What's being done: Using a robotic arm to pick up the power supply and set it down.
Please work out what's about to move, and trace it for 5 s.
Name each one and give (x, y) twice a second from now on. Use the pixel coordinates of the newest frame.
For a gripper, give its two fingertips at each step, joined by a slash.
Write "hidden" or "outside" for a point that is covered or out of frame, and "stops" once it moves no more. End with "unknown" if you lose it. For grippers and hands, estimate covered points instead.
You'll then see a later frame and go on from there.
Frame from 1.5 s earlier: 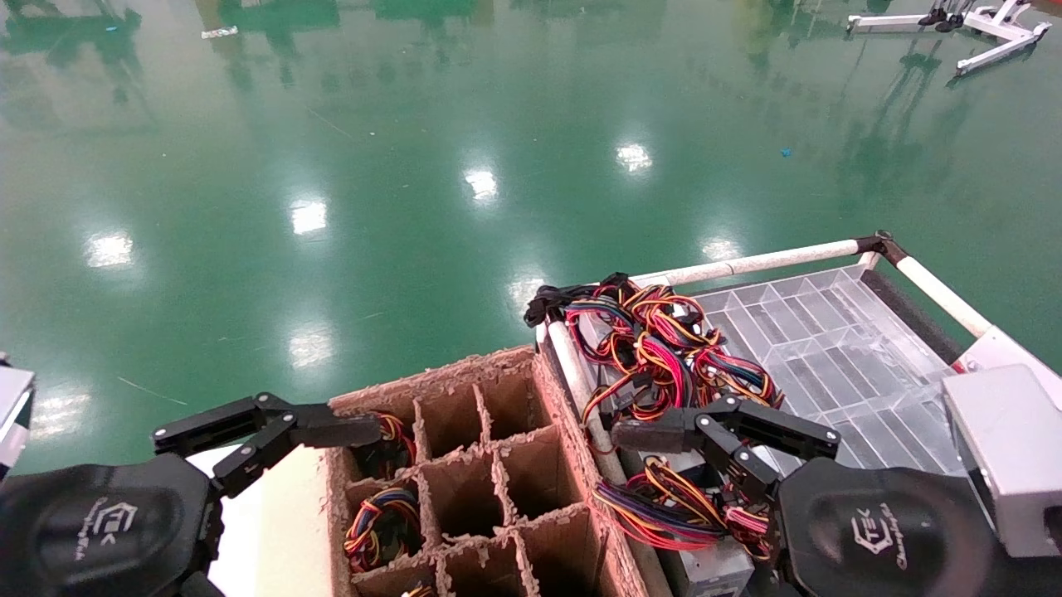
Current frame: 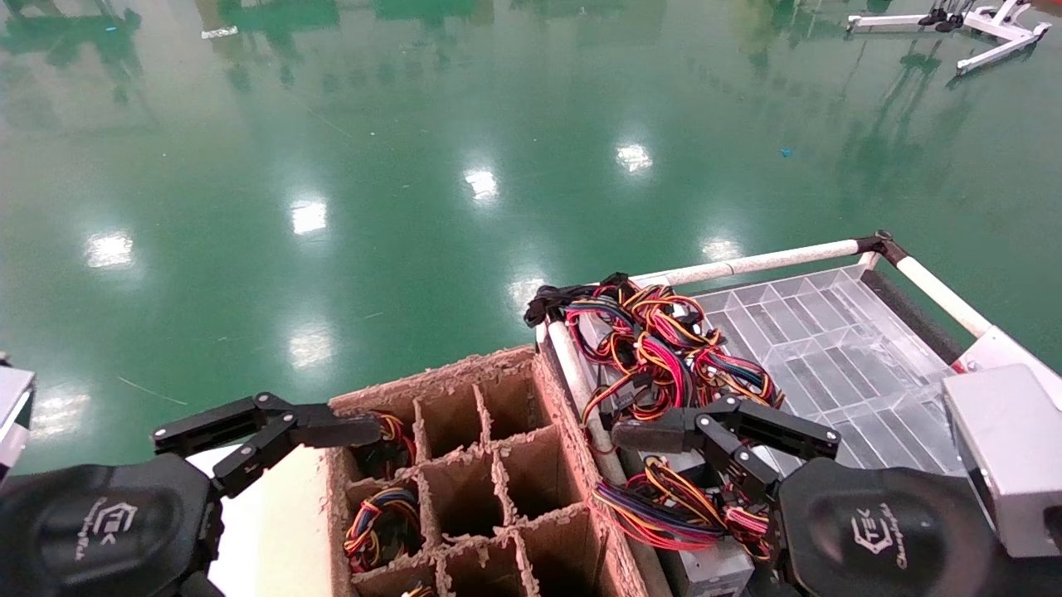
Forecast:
robot's left gripper: outside/(378, 427) outside/(383, 432) (397, 570)/(397, 453) (409, 526)/(408, 485) (410, 510)/(410, 500) (410, 514)/(410, 497) (406, 539)/(406, 475) (389, 587)/(391, 442) outside/(379, 429) stops
robot's right gripper: outside/(626, 475) outside/(626, 475) outside/(626, 475) outside/(597, 509) outside outside outside outside outside outside (499, 560)/(499, 552)

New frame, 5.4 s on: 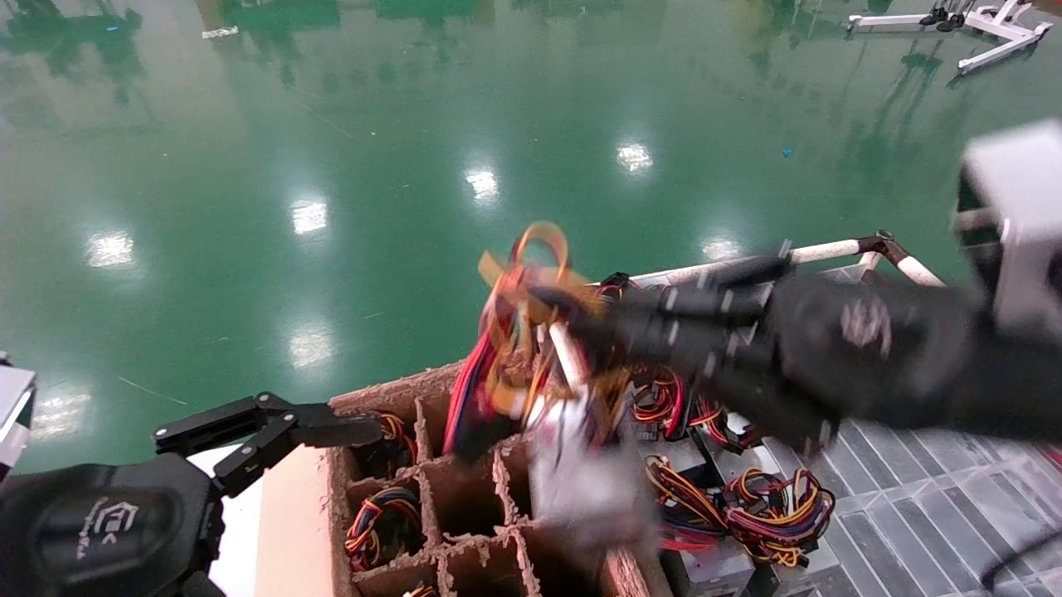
grey power supply with coloured cables: (561, 406) (672, 223) (723, 191) (709, 221) (715, 222) (780, 215) (730, 255) (706, 271) (699, 266) (696, 263) (704, 268)
robot's right gripper: (593, 336)/(593, 329) (709, 85)/(712, 80) (730, 113)/(731, 109) (704, 137)/(704, 133) (737, 131)/(738, 127) (777, 137)/(778, 134) (741, 177)/(742, 174) (708, 193)/(709, 190) (705, 201)/(706, 198) (720, 220)/(721, 217) (751, 240)/(752, 237)

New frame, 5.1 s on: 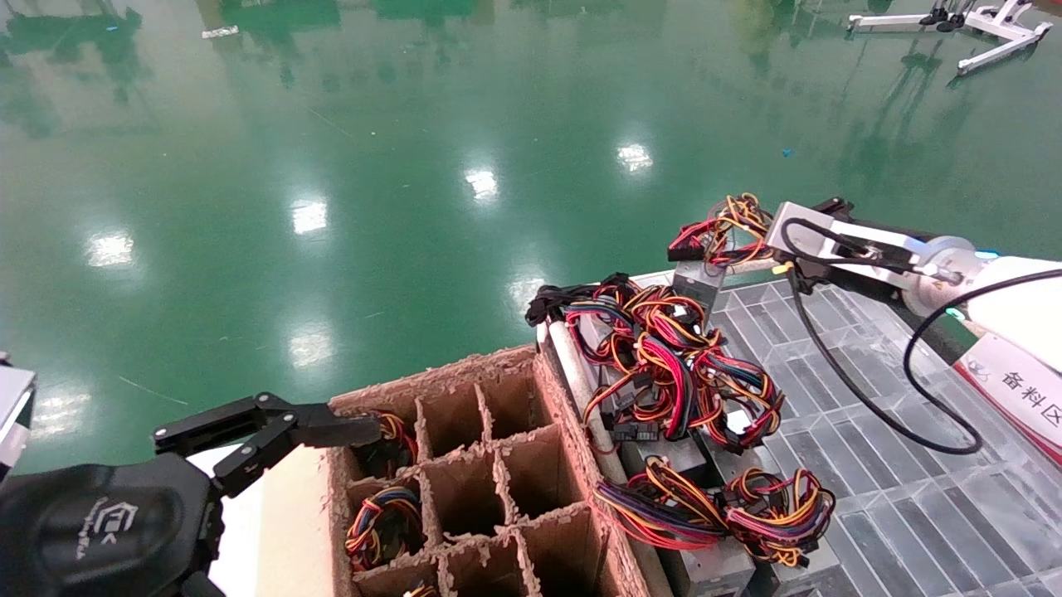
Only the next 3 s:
grey power supply with coloured cables: (705, 269) (714, 277) (707, 279) (681, 273) stops
robot's right gripper: (755, 243)/(757, 240) (772, 245)/(773, 242) (734, 228)/(735, 225) (697, 220)/(698, 217) (701, 225)/(703, 220) (716, 215)/(726, 196) (708, 218)/(736, 176)

